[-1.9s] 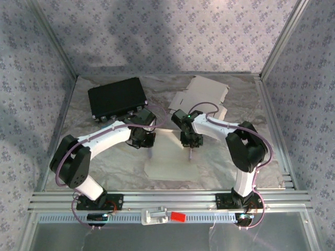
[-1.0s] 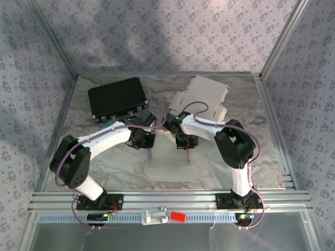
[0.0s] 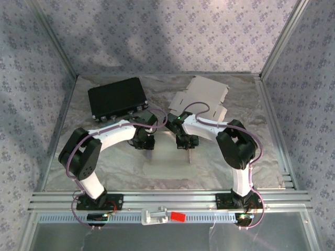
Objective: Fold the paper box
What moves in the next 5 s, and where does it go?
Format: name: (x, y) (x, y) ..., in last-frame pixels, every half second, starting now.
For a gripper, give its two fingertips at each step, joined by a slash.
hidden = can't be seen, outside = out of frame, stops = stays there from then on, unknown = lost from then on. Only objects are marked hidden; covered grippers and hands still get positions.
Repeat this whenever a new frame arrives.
lavender paper box: (170, 155) (170, 156) (169, 155) (167, 155) (165, 155) (164, 155) stops
robot's left gripper: (147, 148)/(150, 148) (148, 148)/(151, 148) (149, 146)/(149, 146) (144, 146)/(147, 146) (145, 146)/(145, 146) (144, 145)/(144, 145) (140, 143)/(145, 143) (143, 144)/(143, 144) (140, 143)/(145, 143) (143, 138)/(149, 138) (141, 142)/(145, 142)

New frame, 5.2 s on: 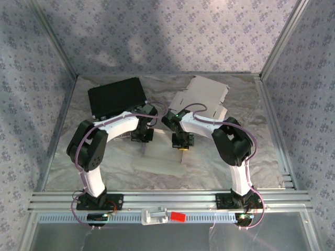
lavender paper box: (162, 153) (164, 151) (167, 148) (169, 143) (171, 138) (173, 133) stops
robot's left gripper: (144, 141)/(145, 141) (144, 142)/(145, 142) (137, 117)/(146, 115) (120, 137)/(124, 135) (139, 142)/(142, 140) (146, 130)/(149, 127) (151, 126)/(154, 123) (148, 126)/(153, 122) (142, 130)/(147, 126) (145, 134)/(148, 131) (154, 128)/(157, 125)
robot's right gripper: (184, 149)/(185, 149) (185, 149)/(185, 149) (188, 150)/(189, 150) (192, 152)/(192, 153) (178, 150)/(182, 157) (161, 117)/(170, 120) (150, 121)/(159, 122) (154, 119)/(154, 119) (178, 113)/(180, 114) (204, 125)/(207, 126) (199, 125)/(201, 126)

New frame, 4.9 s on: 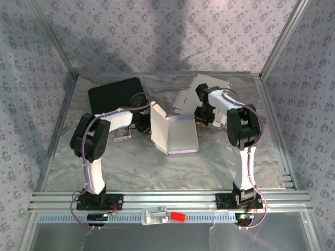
lavender paper box: (174, 132) (176, 131) (177, 129) (177, 128) (174, 130) (164, 137) (159, 139) stops
robot's left gripper: (153, 130)/(156, 127) (157, 124)/(160, 121) (162, 120)/(164, 118) (165, 118)/(166, 116) (166, 119)/(167, 117) (164, 122)/(166, 120) (169, 122)/(171, 120) (167, 112)/(172, 110) (123, 120)/(132, 118) (122, 145)/(132, 146) (124, 140)/(135, 141)
robot's right gripper: (200, 124)/(202, 125) (197, 124)/(199, 125) (196, 124)/(199, 125) (196, 124)/(198, 125) (193, 125)/(196, 126) (185, 143)/(187, 145) (178, 147)/(182, 152) (186, 134)/(193, 137) (182, 131)/(188, 124) (176, 129)/(181, 121) (174, 122)/(175, 120)

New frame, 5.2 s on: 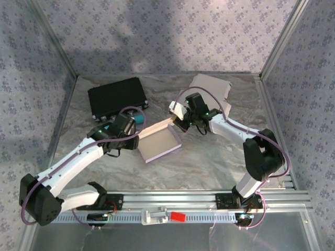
lavender paper box: (159, 141) (167, 139) (173, 140) (175, 141) (175, 139) (175, 137) (172, 129) (170, 119) (170, 120) (172, 124) (175, 128)
robot's left gripper: (123, 139)/(134, 141) (127, 126)/(137, 128) (136, 121)/(144, 124) (147, 129)/(154, 135) (153, 128)/(154, 129) (153, 127)/(153, 127) (152, 114)/(152, 114) (151, 105)/(151, 105) (152, 114)/(152, 114) (155, 120)/(155, 120) (157, 121)/(157, 121)
robot's right gripper: (174, 121)/(174, 121) (186, 119)/(186, 119) (195, 123)/(195, 123) (196, 124)/(196, 123) (196, 123)/(196, 123) (195, 123)/(195, 123) (192, 114)/(192, 114) (188, 108)/(189, 108) (189, 115)/(189, 115) (185, 122)/(194, 123) (186, 122)/(195, 129)

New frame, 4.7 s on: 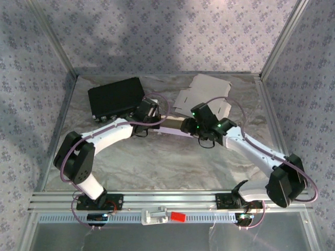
lavender paper box: (174, 127) (175, 130) (177, 133) (175, 135) (175, 135) (175, 135) (177, 137) (172, 143) (170, 145) stops
robot's left gripper: (156, 120)/(156, 120) (157, 123)/(157, 123) (154, 136)/(156, 137) (143, 144)/(151, 143) (141, 128)/(150, 126) (150, 127)/(158, 126) (155, 131)/(161, 130) (149, 143)/(152, 143) (147, 146)/(151, 145) (148, 145)/(150, 144) (148, 144)/(148, 144)
robot's right gripper: (184, 127)/(194, 131) (191, 105)/(197, 112) (180, 120)/(184, 122) (178, 133)/(182, 135) (178, 135)/(182, 137) (178, 136)/(183, 138) (179, 138)/(184, 139) (187, 136)/(195, 138) (185, 134)/(194, 138) (182, 135)/(186, 137) (186, 134)/(194, 138)

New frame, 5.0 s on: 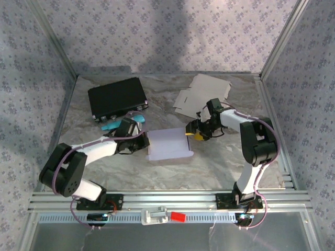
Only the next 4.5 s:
lavender paper box: (169, 145) (165, 142) (165, 138) (174, 135) (181, 140) (183, 142) (180, 143) (176, 144) stops
robot's left gripper: (148, 144)/(148, 144) (145, 144)/(145, 144) (136, 143)/(142, 139) (157, 133)/(164, 138) (164, 138)/(167, 151) (168, 140)/(170, 148) (167, 145)/(168, 151) (163, 144)/(165, 149) stops
robot's right gripper: (186, 134)/(194, 138) (174, 136)/(182, 141) (170, 132)/(173, 136) (183, 129)/(186, 134) (189, 136)/(191, 141) (189, 139)/(193, 148) (202, 130)/(207, 142) (197, 135)/(205, 142) (195, 138)/(200, 142) (200, 126)/(205, 127)

